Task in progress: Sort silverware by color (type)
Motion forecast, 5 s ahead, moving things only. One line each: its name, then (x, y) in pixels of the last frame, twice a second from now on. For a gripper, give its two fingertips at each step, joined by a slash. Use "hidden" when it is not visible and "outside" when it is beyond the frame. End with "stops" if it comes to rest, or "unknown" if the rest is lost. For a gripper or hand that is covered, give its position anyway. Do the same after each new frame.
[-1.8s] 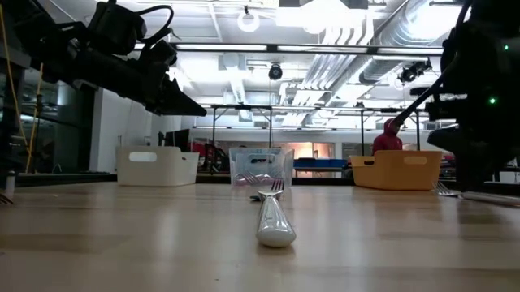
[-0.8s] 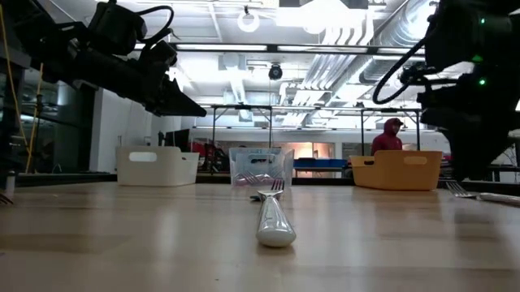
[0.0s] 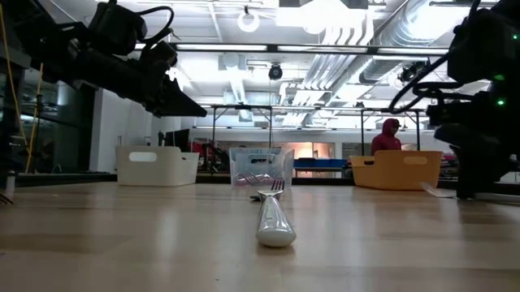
white-handled fork: (474, 196) (481, 195) (481, 195) (481, 195) (457, 194) (357, 133) (324, 90) (315, 63) stops
robot's left gripper: (206, 114)/(206, 114) (215, 126)/(215, 126) (218, 134)/(218, 134) (217, 135)/(217, 135) (217, 135)/(217, 135) (225, 118)/(225, 117) (278, 69)/(279, 61) (306, 56)/(309, 47) (306, 54)/(308, 44) (303, 51)/(303, 40) (303, 41)/(306, 29)
robot's right gripper: (461, 201)/(464, 200) (392, 174)/(392, 174) (460, 172)/(467, 170) (468, 200)/(477, 197) (428, 195)/(429, 195) (329, 124)/(330, 125) (306, 59)/(305, 60) (307, 47)/(306, 48) stops

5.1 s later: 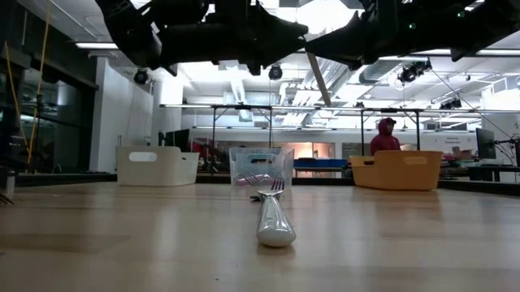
white-handled fork: (313, 62) (310, 58) (304, 49) (206, 96) (168, 138) hidden hidden hidden hidden hidden hidden
robot's left gripper: (305, 41)/(307, 29) (314, 33)/(314, 29) (309, 27)/(310, 27) (221, 84)/(221, 83) (181, 129)/(182, 129) (170, 156)/(172, 156) (172, 137)/(176, 137) (198, 105)/(198, 105) (197, 87)/(197, 87) stops
robot's right gripper: (305, 47)/(305, 48) (305, 45)/(305, 46) (306, 52)/(306, 55) (313, 86)/(314, 88) (314, 87)/(314, 88) (314, 89)/(315, 89) (317, 95)/(317, 96) (321, 126)/(322, 127) (288, 145)/(283, 140) (282, 183)/(271, 177) (278, 196)/(266, 191)

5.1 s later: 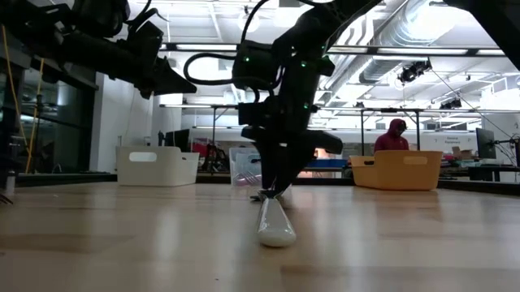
dark-handled fork: (269, 194) (275, 194) (279, 193) (301, 163) (323, 132) (349, 118) hidden hidden hidden hidden hidden
robot's right gripper: (278, 196)/(268, 192) (294, 199)/(290, 198) (300, 200)/(297, 199) (301, 200)/(300, 200) (310, 144)/(310, 144) (377, 129)/(377, 129) (394, 162)/(395, 162) (390, 167)/(393, 166) (375, 134)/(376, 134) (388, 137)/(388, 137) (488, 121)/(488, 121)

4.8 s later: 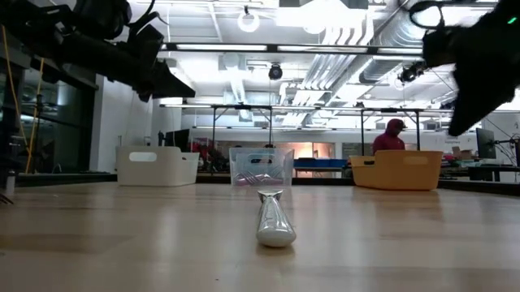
red-handled fork: hidden hidden hidden hidden hidden (371, 140) (283, 110) (274, 131) (265, 151) (257, 171) (254, 170)
robot's right gripper: (449, 136)/(449, 136) outside outside outside outside (334, 141)/(334, 141) (266, 106)/(266, 106) (250, 128)/(250, 128) (256, 156)/(257, 156) (252, 151)/(256, 151) (258, 137)/(258, 137)

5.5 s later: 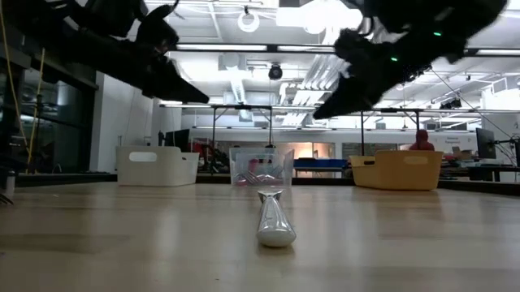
white-handled fork: (275, 218) (275, 218) (275, 218) (275, 218) (275, 218) (294, 209) (301, 198) (251, 176) (202, 154) (172, 141) hidden
robot's left gripper: (207, 99)/(207, 99) (234, 106)/(233, 107) (262, 137)/(241, 148) (282, 171)/(256, 191) (293, 189)/(267, 213) (286, 202)/(282, 206) (261, 198)/(260, 198) (189, 148)/(189, 148) (153, 127)/(153, 127) (159, 156)/(159, 156) (163, 154)/(165, 155)
robot's right gripper: (312, 116)/(312, 116) (335, 124)/(335, 124) (337, 121)/(337, 121) (337, 123)/(337, 123) (338, 128)/(338, 128) (336, 140)/(336, 140) stops

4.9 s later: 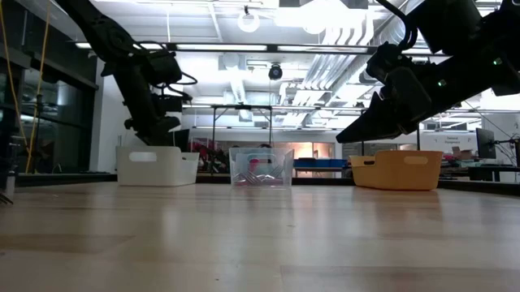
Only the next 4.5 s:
teal-handled fork: (2, 199) (2, 199) (2, 199) (2, 199) (2, 199) (2, 199) (3, 198) (10, 193) (49, 188) (132, 160)
robot's left gripper: (163, 156)/(165, 156) (174, 132)/(175, 132) (158, 123)/(158, 123) (85, 136)/(85, 136) outside outside outside outside (45, 205)/(44, 205) (216, 121)/(216, 120)
robot's right gripper: (337, 140)/(337, 140) (336, 141)/(336, 141) (333, 143)/(333, 143) (332, 144)/(332, 144) (332, 144)/(332, 144) (333, 145)/(333, 145) (334, 146)/(334, 146) (334, 146)/(334, 146) (335, 143)/(335, 143) (327, 141)/(326, 141)

